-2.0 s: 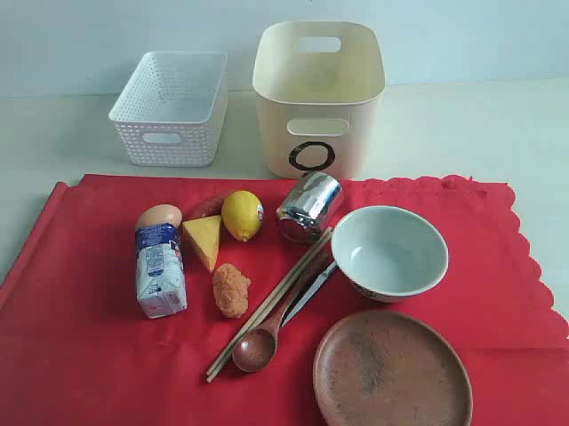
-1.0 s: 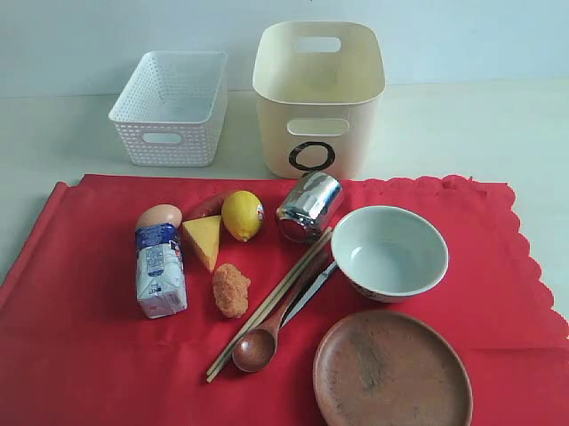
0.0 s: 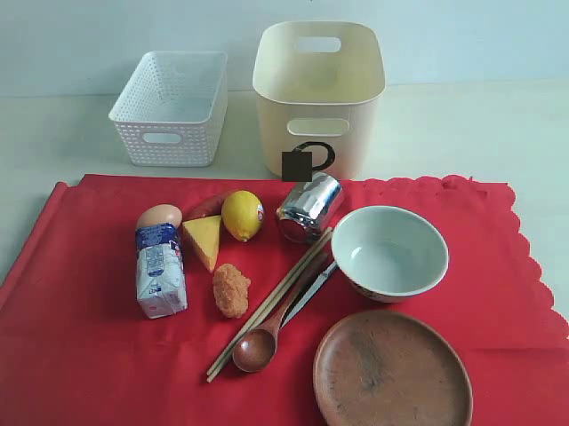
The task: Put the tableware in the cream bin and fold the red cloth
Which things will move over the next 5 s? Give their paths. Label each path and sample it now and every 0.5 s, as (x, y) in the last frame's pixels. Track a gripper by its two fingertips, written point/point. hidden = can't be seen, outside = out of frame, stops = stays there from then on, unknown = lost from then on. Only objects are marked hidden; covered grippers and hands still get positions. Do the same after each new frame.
yellow lemon: (243, 216) (243, 216) (243, 216) (243, 216) (243, 216) (243, 216) (243, 216) (238, 212) (232, 207) (226, 202) (199, 136)
robot's right gripper: outside outside (411, 185)/(412, 185) (281, 125)/(281, 125) (212, 153)/(213, 153) (205, 166)/(244, 138) (207, 204)/(251, 168) (218, 215)/(249, 185) (218, 214)/(247, 188) (197, 210)/(228, 185) (164, 115)/(200, 94)

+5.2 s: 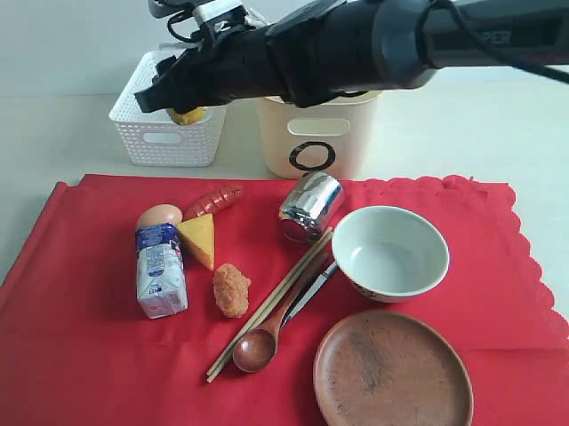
yellow lemon: (186, 103) (187, 101) (182, 108) (179, 109) (181, 168) (168, 183) (153, 177) stops
robot's left gripper: outside outside outside outside outside outside outside outside outside (61, 158)/(132, 159) (122, 148)/(186, 166)
robot's right gripper: (155, 86)/(193, 71) (164, 82)/(202, 73) (158, 91)/(196, 80) (155, 91)/(193, 81) (149, 87)/(194, 83) (102, 86)/(159, 87) (352, 38)/(352, 38) outside outside stops

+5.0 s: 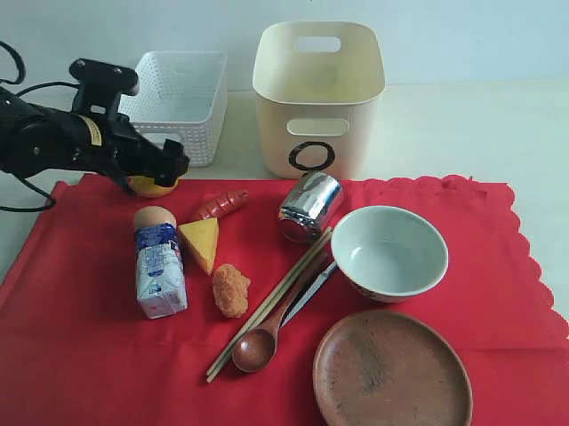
yellow lemon: (154, 178) (154, 178) (163, 133) (174, 78) hidden (196, 131) stops
blue and white milk carton: (161, 271) (161, 271) (161, 271) (161, 271) (161, 271) (161, 271) (161, 271) (158, 267) (151, 260) (145, 252) (143, 223)
robot's left gripper: (122, 148)/(186, 166) (144, 163)/(178, 174) (120, 91)/(160, 101) (161, 64)/(197, 71) (168, 99)/(214, 106) (123, 57)/(159, 63) (94, 90)/(95, 90) (118, 237)/(125, 238) (124, 268)/(194, 282) (143, 272)/(177, 279) (146, 184)/(184, 191)

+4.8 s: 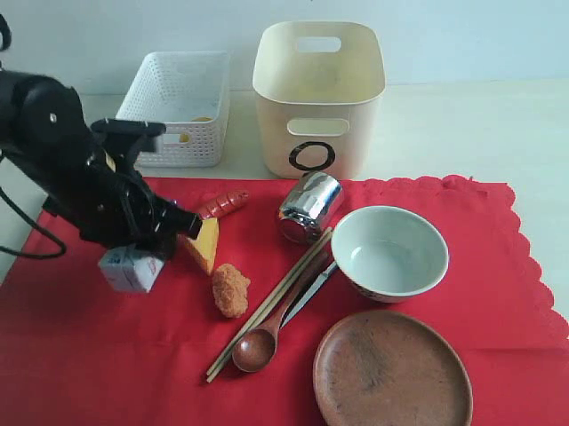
blue and white milk carton: (140, 247) (146, 186) (151, 126) (157, 82) (166, 103) (174, 121) stops
robot's left gripper: (141, 249)/(177, 256) (149, 52)/(186, 67) (137, 52)/(169, 60) (151, 75)/(180, 80) (144, 77)/(196, 85) (123, 63)/(179, 69) (164, 62)/(165, 62) (148, 150)/(149, 150) (143, 189)/(176, 197) (116, 199)/(181, 210) (124, 225)/(186, 233)

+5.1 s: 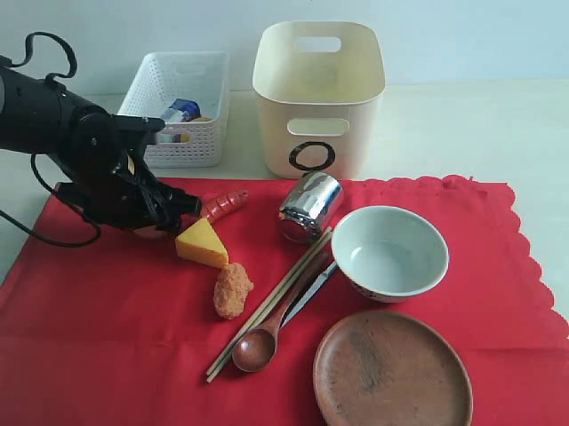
brown egg: (153, 222) (159, 122) hidden hidden (173, 121) (172, 126) hidden hidden hidden hidden hidden
robot's left gripper: (131, 225)/(181, 231) (138, 135)/(186, 137) (156, 55)/(200, 60) (156, 92)/(196, 94) (151, 92)/(202, 93) (124, 81)/(171, 83) (118, 119)/(119, 119) (174, 205)/(174, 205) (166, 202)/(209, 218) (183, 232)/(239, 251) (183, 247)/(236, 266)

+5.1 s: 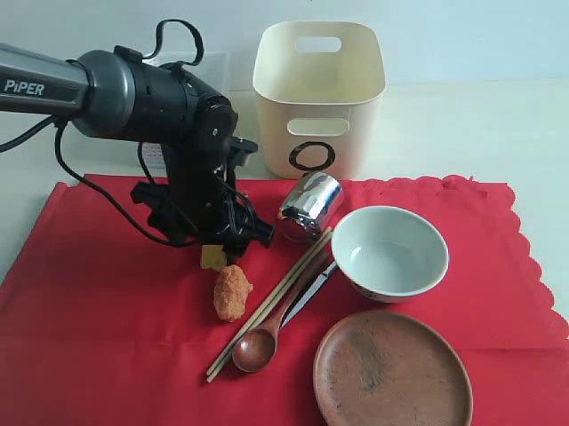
yellow cheese wedge: (212, 246) hidden hidden hidden (173, 75) (182, 85) (192, 99) (201, 110) (201, 110) hidden (201, 110)
robot's left gripper: (184, 247)/(235, 266) (190, 244)/(221, 256) (161, 102)/(192, 123) (162, 72)/(193, 81) (156, 91)/(184, 93) (143, 89)/(200, 91) (125, 65)/(172, 73) (191, 147)/(191, 148) (217, 181)/(233, 197) (221, 183)/(255, 217) (228, 217)/(250, 239)

